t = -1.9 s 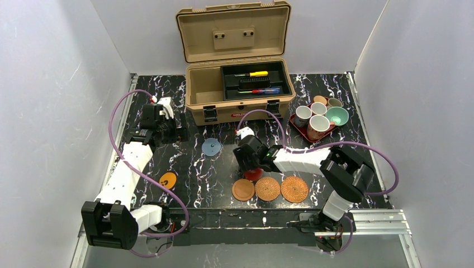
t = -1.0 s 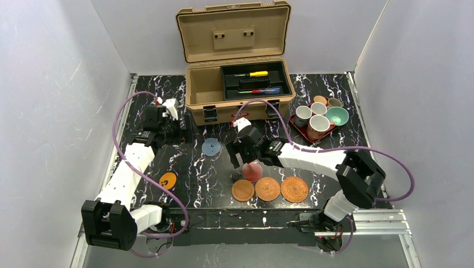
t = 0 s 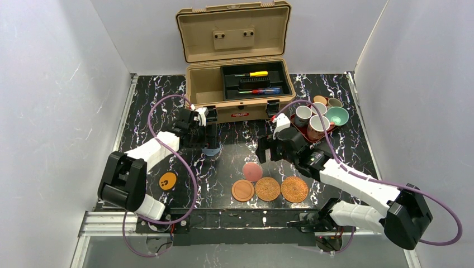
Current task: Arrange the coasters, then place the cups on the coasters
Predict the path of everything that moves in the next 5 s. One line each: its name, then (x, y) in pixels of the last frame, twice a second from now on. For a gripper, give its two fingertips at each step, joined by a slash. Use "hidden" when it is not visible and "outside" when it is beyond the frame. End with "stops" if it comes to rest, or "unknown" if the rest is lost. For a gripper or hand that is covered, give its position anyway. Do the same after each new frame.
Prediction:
robot's left gripper: (202, 146)/(220, 146) (206, 145)/(223, 145) (200, 139)/(218, 139) (203, 148)/(221, 150) (204, 148)/(222, 150) (182, 134)/(202, 132) (161, 133)/(181, 127) stops
robot's right gripper: (256, 151)/(275, 145) (257, 151)/(276, 145) (258, 150)/(277, 144) (258, 149)/(277, 143) (259, 148)/(278, 142) (246, 152)/(265, 144) (210, 154)/(227, 143) (206, 157)/(220, 144) stops

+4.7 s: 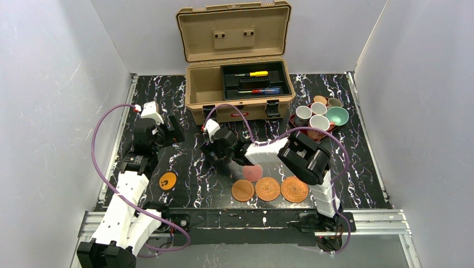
blue round coaster: hidden hidden (212, 147) hidden hidden hidden hidden hidden hidden (257, 150) (257, 150)
robot's right gripper: (206, 155)/(219, 142) (209, 155)/(222, 144) (214, 157)/(228, 145) (205, 154)/(219, 141) (201, 152)/(215, 140) (203, 152)/(216, 141) (217, 157)/(231, 147) (241, 154)/(257, 147) (256, 158)/(275, 152) (241, 146)/(258, 138) (240, 147)/(254, 139)

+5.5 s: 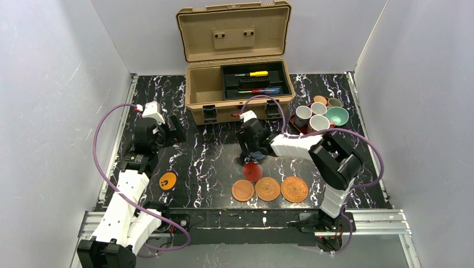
blue round coaster: (257, 150) (259, 152) hidden (263, 150) (263, 151) (264, 154) (269, 160) (274, 165) (277, 169) stops
robot's left gripper: (165, 134)/(185, 128) (166, 134)/(185, 129) (166, 134)/(185, 129) (166, 134)/(185, 129) (166, 134)/(185, 129) (166, 134)/(185, 129) (166, 134)/(186, 129) (166, 134)/(186, 129) (167, 134)/(187, 129) (168, 134)/(187, 129) (192, 144)/(210, 142)
robot's right gripper: (245, 147)/(259, 141) (253, 150)/(267, 146) (253, 153)/(270, 147) (245, 141)/(261, 136) (247, 141)/(261, 137) (252, 145)/(266, 142) (261, 151)/(274, 149) (267, 156)/(281, 154) (269, 158)/(282, 157) (269, 160)/(282, 159) (271, 161)/(287, 160)

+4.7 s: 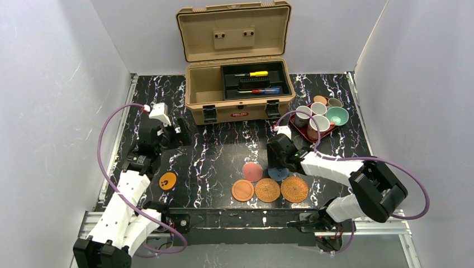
robot's left gripper: (173, 135)/(193, 132) (201, 151)/(217, 149) (229, 167)/(245, 166) (239, 171)/(255, 170) (241, 172)/(256, 172) (243, 171)/(258, 171) (247, 171)/(261, 171) (248, 171)/(262, 171) (249, 171)/(263, 172) (246, 170)/(262, 171) (231, 159)/(249, 160)
robot's right gripper: (270, 162)/(284, 160) (269, 158)/(287, 157) (272, 153)/(289, 154) (278, 164)/(293, 165) (276, 164)/(290, 165) (274, 164)/(287, 165) (273, 164)/(286, 165) (273, 163)/(286, 164) (273, 163)/(285, 164) (272, 162)/(288, 164) (279, 162)/(298, 163)

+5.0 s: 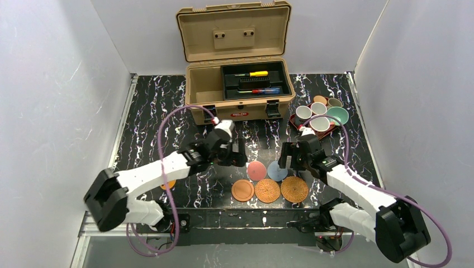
small orange coaster with black markings: (168, 180) (168, 180) (168, 180) (168, 180) (169, 179) (176, 171) (177, 167) (178, 167) (179, 167) (182, 165) (187, 162)
robot's left gripper: (228, 158)/(247, 159) (177, 162)/(196, 155) (157, 173)/(170, 157) (158, 188)/(169, 169) (164, 187)/(175, 169) (176, 179)/(190, 164) (167, 162)/(185, 150) (167, 170)/(184, 158) (170, 171)/(185, 161) (179, 170)/(191, 164) (193, 170)/(203, 166)
robot's right gripper: (279, 161)/(298, 163) (281, 158)/(300, 159) (282, 156)/(302, 156) (282, 156)/(302, 156) (282, 157)/(302, 157) (282, 157)/(302, 157) (282, 157)/(302, 157) (283, 152)/(303, 152) (283, 152)/(302, 153) (282, 153)/(301, 153) (279, 156)/(297, 156)

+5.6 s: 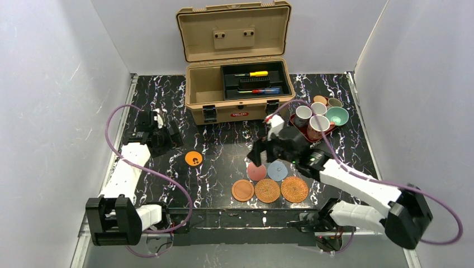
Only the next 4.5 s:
robot's left gripper: (168, 152)/(185, 143) (154, 131)/(173, 122) stops
robot's right gripper: (247, 155)/(264, 146) (204, 168)/(219, 154) (191, 166)/(205, 152) (189, 166)/(201, 152) (187, 167)/(199, 152) (188, 167)/(199, 153) (197, 164)/(210, 152) (196, 166)/(208, 151) (189, 165)/(200, 150) (188, 167)/(198, 152)

